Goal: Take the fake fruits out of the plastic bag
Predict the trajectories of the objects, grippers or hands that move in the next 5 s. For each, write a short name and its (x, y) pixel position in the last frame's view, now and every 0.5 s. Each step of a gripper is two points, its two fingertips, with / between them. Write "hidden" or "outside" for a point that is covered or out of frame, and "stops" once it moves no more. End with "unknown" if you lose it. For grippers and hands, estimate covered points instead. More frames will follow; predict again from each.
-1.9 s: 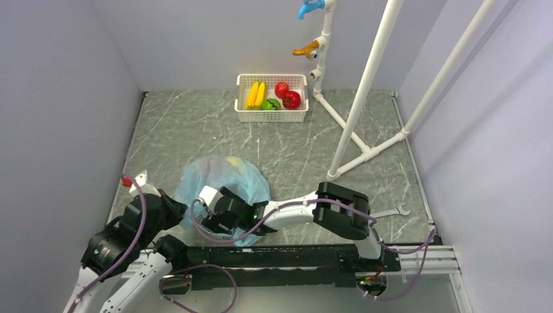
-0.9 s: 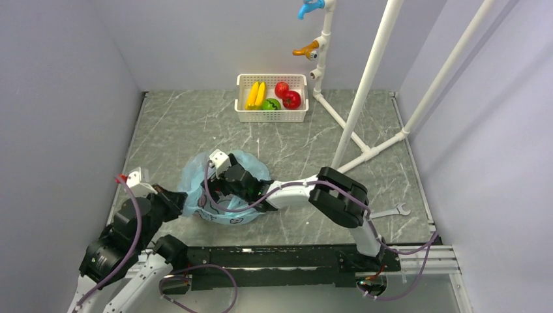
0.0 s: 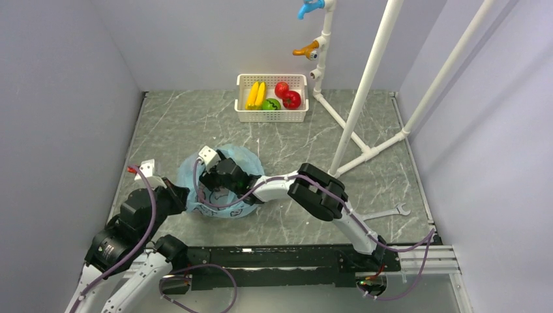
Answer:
red bell pepper: hidden hidden (214, 186) (214, 172) (214, 114) (221, 95) hidden (241, 86) (252, 93) hidden (255, 93)
robot's right gripper: (202, 176)/(213, 163) (208, 178)/(220, 164) (211, 193)/(220, 178) (209, 184)/(217, 166) (207, 119)/(224, 106) (217, 100)/(234, 91) (232, 91)/(248, 84) (235, 89)/(250, 83) (242, 90)/(260, 82) (234, 98)/(253, 87) (217, 119)/(237, 104)

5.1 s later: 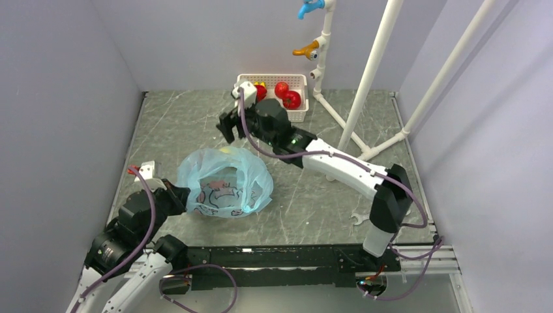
light blue plastic bag: (225, 182) (225, 182) (225, 177) (224, 171) (222, 162) (222, 155) (226, 164) (230, 169) (233, 173) stops
yellow lemon: (227, 152) hidden (226, 149) (226, 146) hidden hidden hidden hidden (220, 175) (228, 154) (238, 90)
robot's left gripper: (188, 189)/(188, 189) (193, 188)/(193, 188) (198, 187)/(198, 187) (197, 184)/(197, 184) (197, 182)/(197, 182) (195, 175)/(195, 175) (192, 180)/(192, 180) (187, 182)/(187, 182) stops
robot's right gripper: (216, 125)/(234, 111) (217, 176)/(223, 168) (223, 178)/(231, 168) (216, 165)/(230, 148) (216, 154)/(229, 137) (224, 142)/(231, 133) (225, 153)/(234, 143) (222, 171)/(229, 158) (223, 183)/(229, 169) (228, 163)/(238, 150) (236, 100)/(250, 92)

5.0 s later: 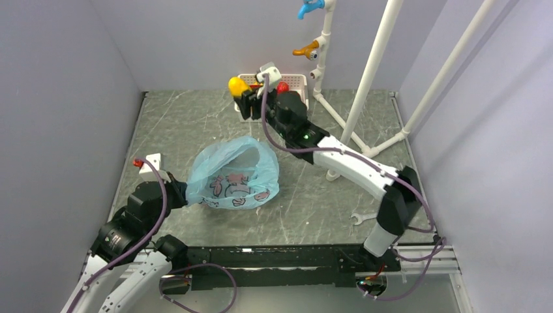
yellow lemon: (239, 87) hidden hidden hidden hidden (275, 94) stops
robot's left gripper: (185, 184)/(185, 184) (183, 184)/(183, 184) (183, 183)/(183, 183) (185, 183)/(185, 183) (192, 184)/(192, 184) (192, 183)/(192, 183) (191, 183)/(191, 183) (196, 186)/(196, 186) (198, 207)/(198, 207) (196, 198)/(196, 198) (197, 187)/(197, 187)
robot's right gripper: (237, 97)/(251, 90) (249, 87)/(261, 83) (266, 86)/(278, 82) (262, 91)/(283, 83) (255, 90)/(278, 82) (228, 145)/(240, 131) (223, 173)/(231, 162) (224, 200)/(231, 191) (224, 217)/(231, 208) (226, 189)/(242, 177) (215, 171)/(232, 156)

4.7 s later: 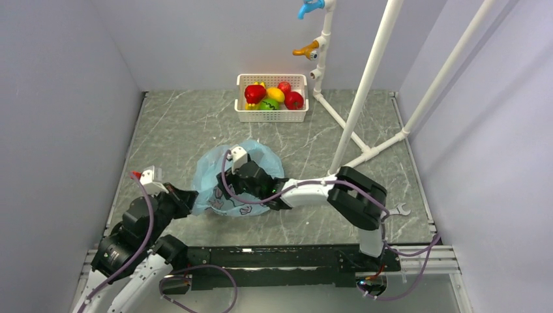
light blue plastic bag: (239, 179) (228, 173) (219, 170) (213, 171) (216, 171) (227, 171) (234, 173) (237, 176) (240, 181) (244, 187) (244, 189)
orange-red mango: hidden hidden hidden hidden hidden (215, 171) (224, 173) (229, 177) (230, 181) (233, 180) (222, 154)
robot's left gripper: (196, 192)/(196, 192) (195, 185)/(195, 185) (194, 184)/(194, 184) (189, 186)/(189, 186) (189, 187)/(189, 187) (189, 187)/(189, 187) (191, 187)/(191, 187) (191, 186)/(191, 186) (181, 184)/(181, 184) stops
robot's right gripper: (219, 185)/(236, 172) (213, 170)/(229, 153) (198, 174)/(208, 154) (195, 173)/(203, 160) (204, 173)/(210, 164) (220, 172)/(226, 163) (229, 177)/(236, 169) (238, 182)/(245, 173) (244, 191)/(250, 181) (245, 191)/(250, 180) (228, 175)/(234, 164)

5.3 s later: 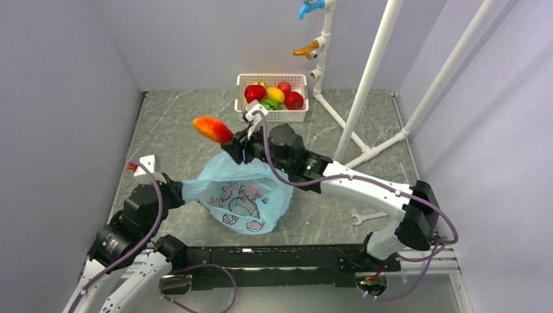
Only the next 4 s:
light blue plastic bag: (242, 191) (232, 191) (233, 189) (235, 189) (240, 187) (246, 178) (238, 172) (232, 173) (227, 176)
orange-red mango: (213, 130) (242, 85) (251, 83) (268, 77) (262, 82) stops
robot's left gripper: (180, 182)/(180, 182) (168, 184)/(168, 184) (173, 183)/(173, 183) (176, 182)/(176, 182) (185, 179)/(185, 179) (184, 154)/(184, 154) (169, 146)/(196, 138) (137, 135)/(169, 128) (118, 143)/(151, 136)
robot's right gripper: (222, 145)/(231, 137) (248, 103)/(258, 100) (259, 100)/(268, 98) (269, 97)/(290, 94) (270, 101)/(292, 97) (257, 118)/(281, 110) (281, 125)/(307, 117) (332, 131)/(361, 124) (349, 133)/(380, 128)

